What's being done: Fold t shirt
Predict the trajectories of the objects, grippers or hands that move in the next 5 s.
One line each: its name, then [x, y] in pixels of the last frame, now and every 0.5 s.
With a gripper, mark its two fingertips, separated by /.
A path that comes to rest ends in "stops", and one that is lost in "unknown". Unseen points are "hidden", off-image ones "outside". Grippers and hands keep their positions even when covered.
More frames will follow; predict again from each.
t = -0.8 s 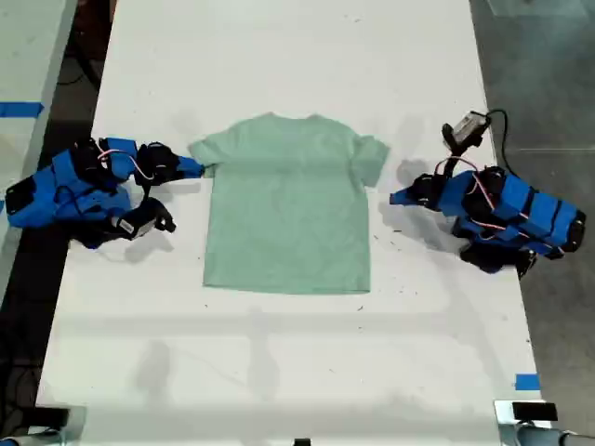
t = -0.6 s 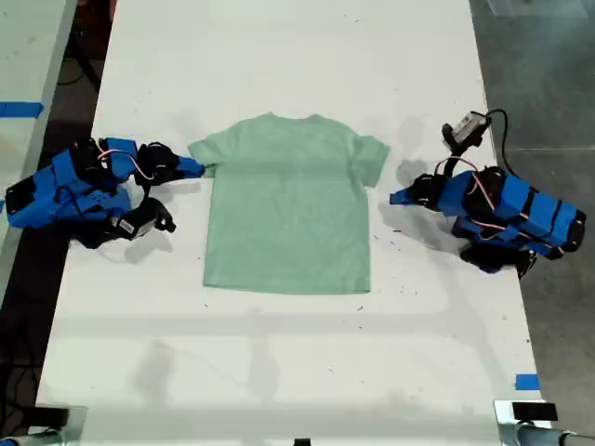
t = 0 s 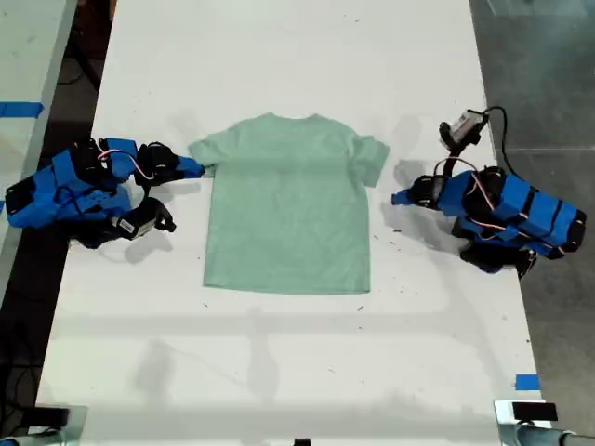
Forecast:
robot's right gripper: [396, 201]/[395, 200] [407, 140]/[401, 139] [393, 143]/[378, 141] [393, 152]/[381, 150] [387, 140]/[385, 139] [335, 143]/[333, 144] [313, 178]/[306, 180] [343, 151]/[332, 153] [392, 187]/[391, 187] [400, 208]/[399, 208] [400, 209]/[399, 208]

